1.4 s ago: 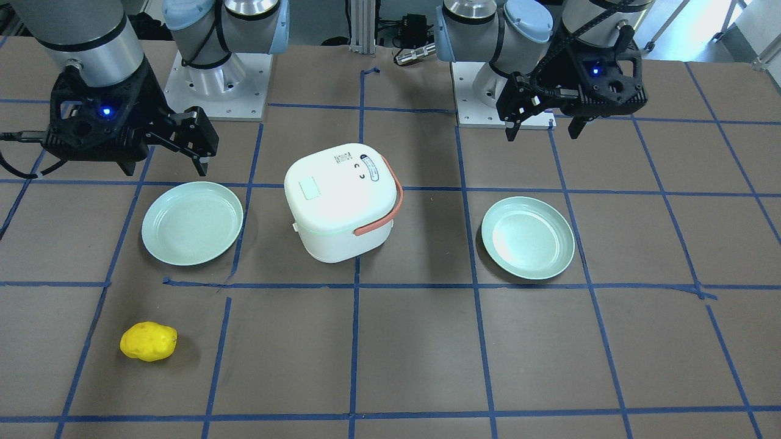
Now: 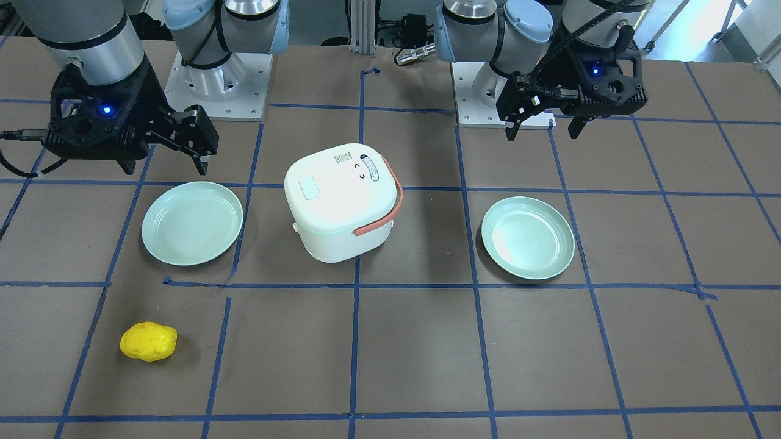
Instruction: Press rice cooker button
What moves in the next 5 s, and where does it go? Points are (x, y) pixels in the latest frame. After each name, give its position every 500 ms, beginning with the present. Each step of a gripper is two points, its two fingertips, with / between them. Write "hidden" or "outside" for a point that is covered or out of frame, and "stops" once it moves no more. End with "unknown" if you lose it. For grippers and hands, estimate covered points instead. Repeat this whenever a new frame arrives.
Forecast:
robot's right gripper: (201, 170)/(134, 169) (202, 170)/(135, 168) (226, 169)/(163, 169) (245, 171)/(217, 172) (263, 172)/(262, 172) (286, 174)/(286, 174) (299, 179)/(299, 179) (307, 180)/(307, 180) (308, 181)/(307, 181) stops

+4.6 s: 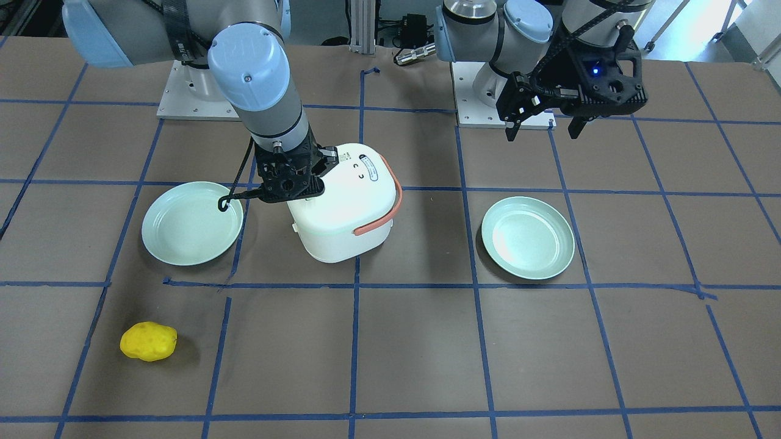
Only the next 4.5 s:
white rice cooker lid: (340, 183) (345, 171) (352, 159) (364, 150) (375, 141) (382, 135) stops
robot's right gripper: (308, 183)/(308, 183) (314, 183)/(311, 184) (320, 187)/(273, 185) (264, 196)/(200, 193) (243, 187)/(179, 187) (224, 174)/(158, 174) (221, 167)/(156, 166) stops

